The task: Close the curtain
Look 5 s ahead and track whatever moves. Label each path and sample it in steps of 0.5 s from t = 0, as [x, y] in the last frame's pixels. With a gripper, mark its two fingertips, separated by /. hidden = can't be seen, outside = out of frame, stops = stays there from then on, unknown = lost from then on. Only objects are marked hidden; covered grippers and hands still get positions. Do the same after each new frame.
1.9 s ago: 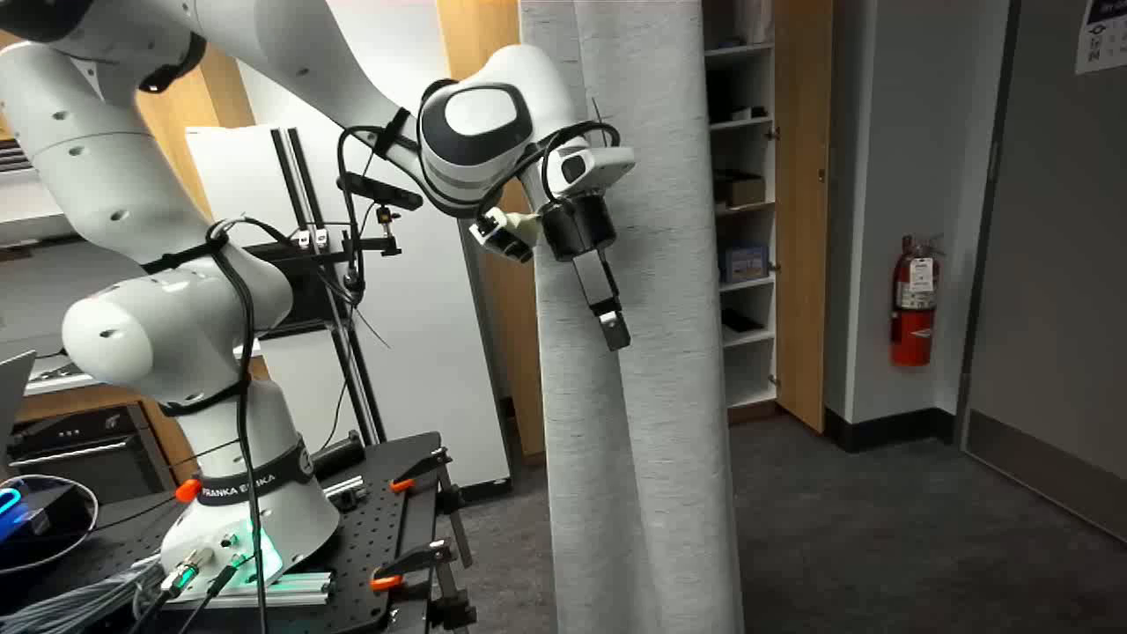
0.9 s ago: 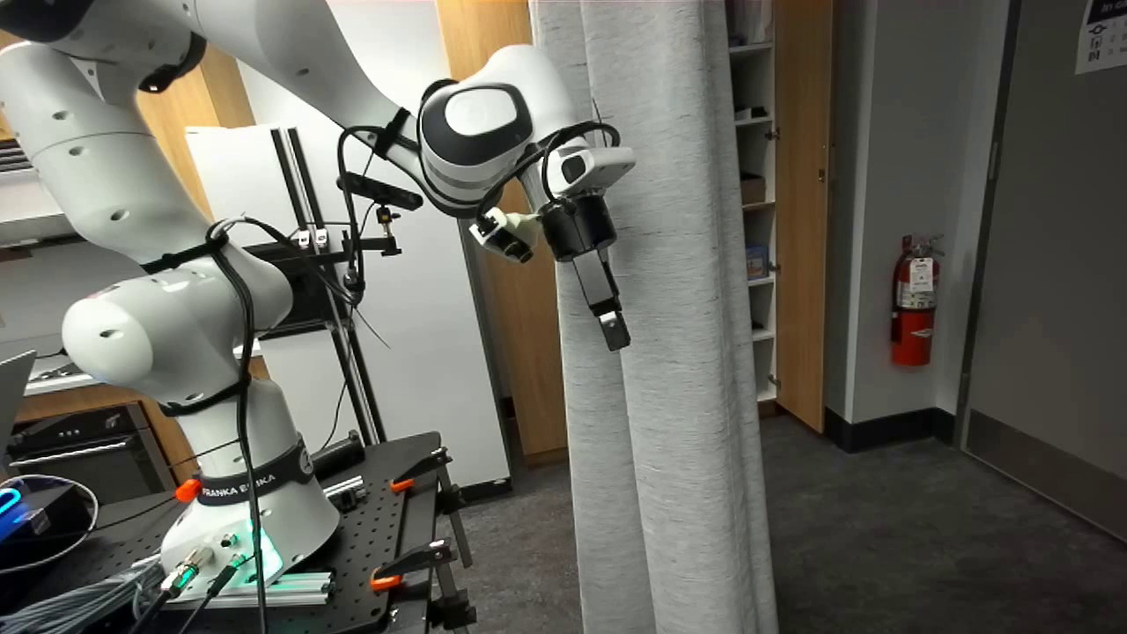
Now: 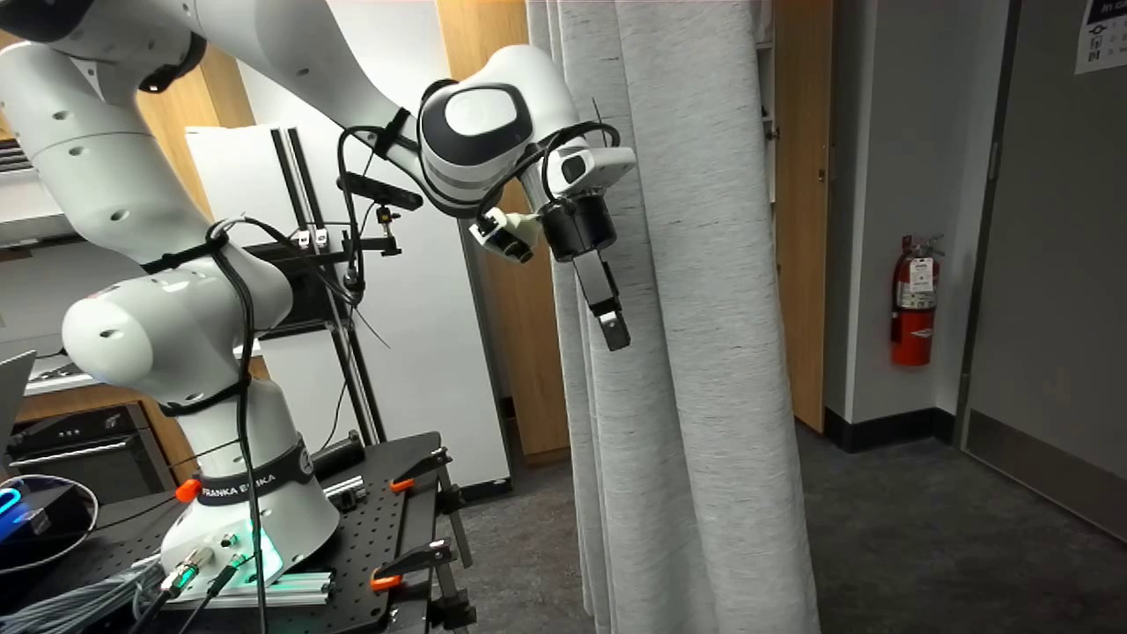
grey curtain: [673, 317] [653, 315] [643, 314] [641, 313] [649, 314] [651, 314] [654, 315] [654, 314] [643, 313] [644, 313] [654, 314]

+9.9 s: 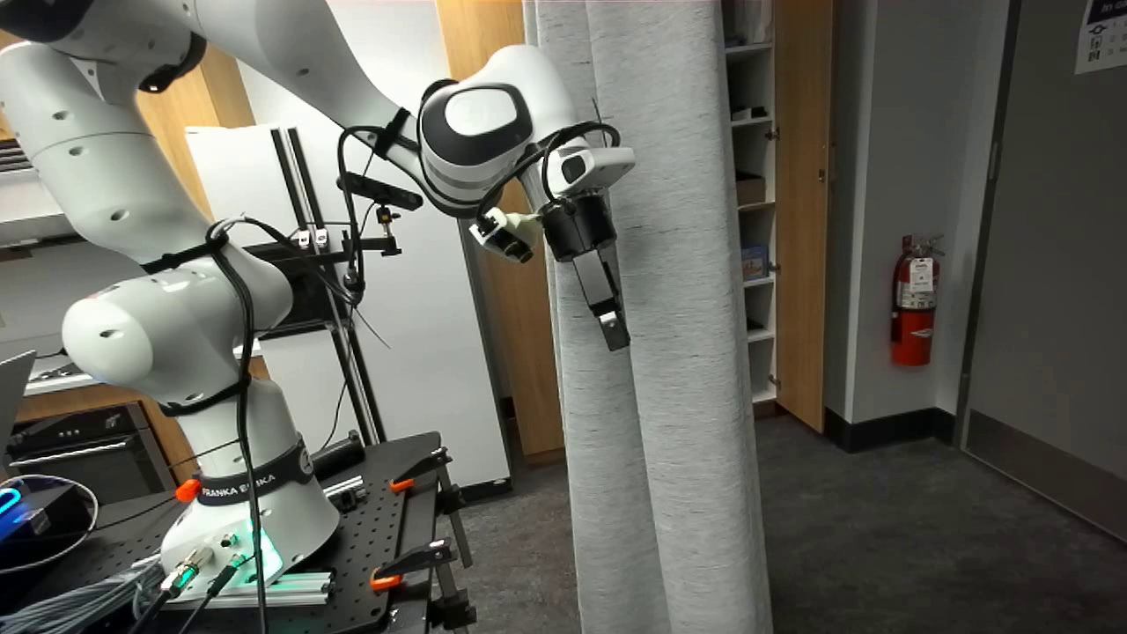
gripper: [622, 346]/[623, 343] [622, 346]/[623, 343] [622, 346]/[623, 343] [632, 331]/[628, 329] [641, 308]/[630, 303] [641, 308]/[630, 303] [639, 299]/[626, 295] [648, 264]/[631, 259] [649, 253]/[627, 248] [635, 275]/[610, 270] [646, 262]/[622, 257]

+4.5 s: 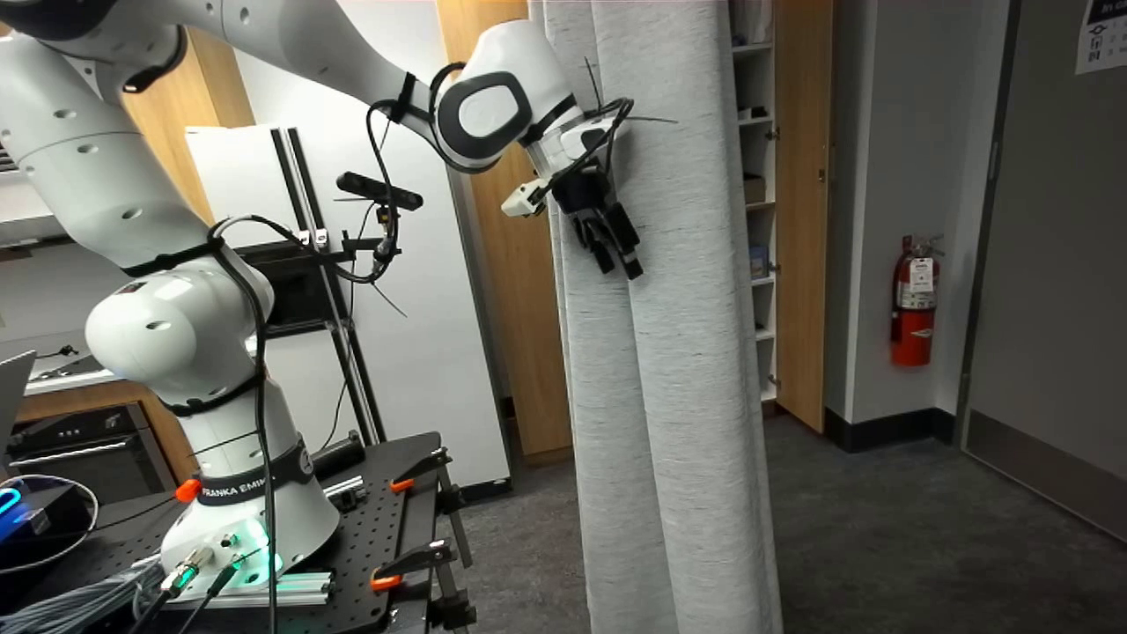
grey curtain: [657, 315] [659, 315] [662, 315] [664, 315] [665, 315] [666, 315] [667, 315] [669, 315] [685, 313] [754, 311] [821, 312]
gripper: [636, 274]/[610, 270] [645, 265]/[621, 259] [670, 205]/[647, 202] [688, 126]/[662, 133] [702, 41]/[673, 60] outside/[679, 20] outside/[692, 4] outside outside outside outside

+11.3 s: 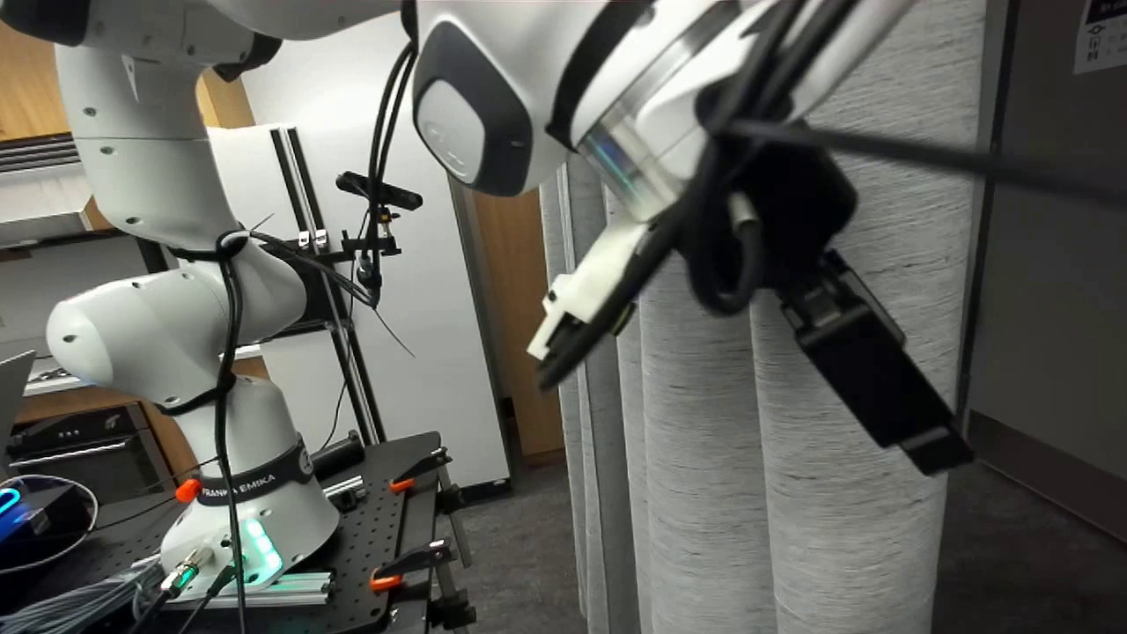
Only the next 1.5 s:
gripper: [945, 465]/[879, 369] [743, 346]/[719, 289] [682, 271]/[660, 235] [672, 250]/[647, 221]

